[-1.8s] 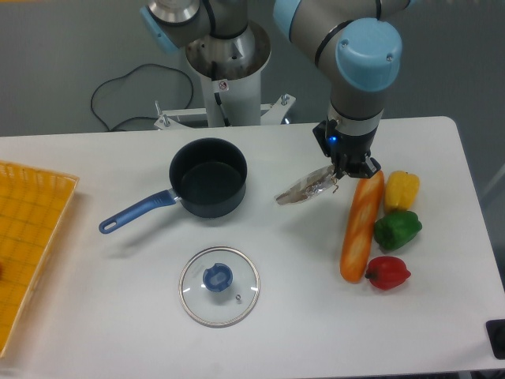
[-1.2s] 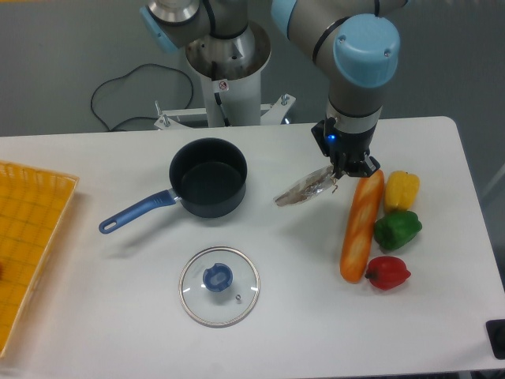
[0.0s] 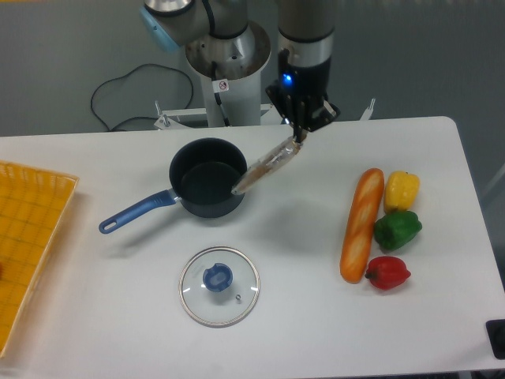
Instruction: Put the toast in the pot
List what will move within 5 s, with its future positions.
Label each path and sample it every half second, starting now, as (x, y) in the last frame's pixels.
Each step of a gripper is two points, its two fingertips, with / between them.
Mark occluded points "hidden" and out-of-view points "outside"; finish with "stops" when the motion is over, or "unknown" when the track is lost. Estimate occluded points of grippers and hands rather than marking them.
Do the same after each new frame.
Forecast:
toast slice in clear plastic wrap: (267, 167) (241, 161) (228, 157) (217, 157) (211, 160) (212, 161) (215, 163) (218, 162) (224, 159) (221, 158) (218, 156)
gripper: (302, 142)/(299, 141) (279, 130)/(277, 129) (261, 126)/(258, 125) (250, 128)/(248, 127) (244, 131)/(242, 130) (245, 131)/(243, 130) (246, 131)/(243, 131) (245, 128)/(242, 128) (250, 123)/(247, 123) (242, 122)/(240, 122) (237, 114)/(234, 115)

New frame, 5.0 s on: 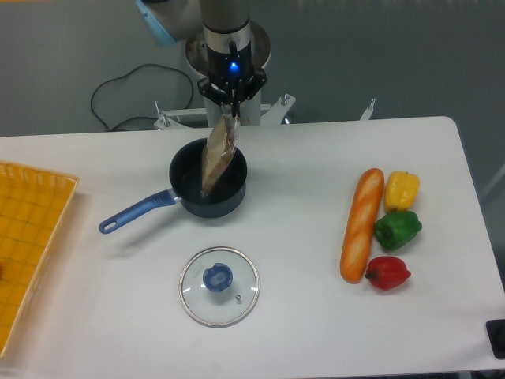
toast slice in clear plastic wrap: (218, 156) (223, 156) (224, 159) (224, 160) (223, 162) (220, 166) (215, 169) stops
gripper: (237, 114)/(234, 115) (238, 115)/(236, 116) (239, 117)/(237, 118) (236, 121)/(234, 122) (236, 122)/(234, 123) (236, 122)/(229, 128) (243, 121)/(231, 131) (253, 136)/(240, 146) (268, 147)/(253, 157) (292, 169)/(272, 181) (329, 175)/(286, 189)

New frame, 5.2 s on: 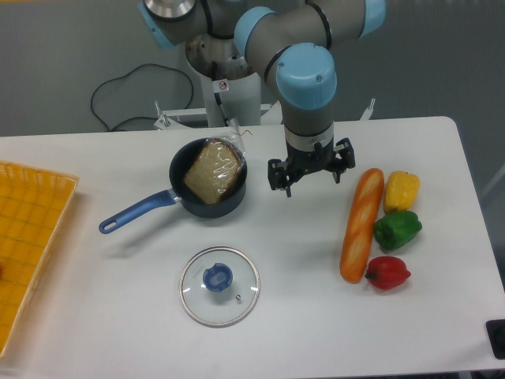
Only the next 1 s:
gripper: (336, 180)/(292, 193) (334, 188)/(289, 197) (340, 198)/(294, 196)

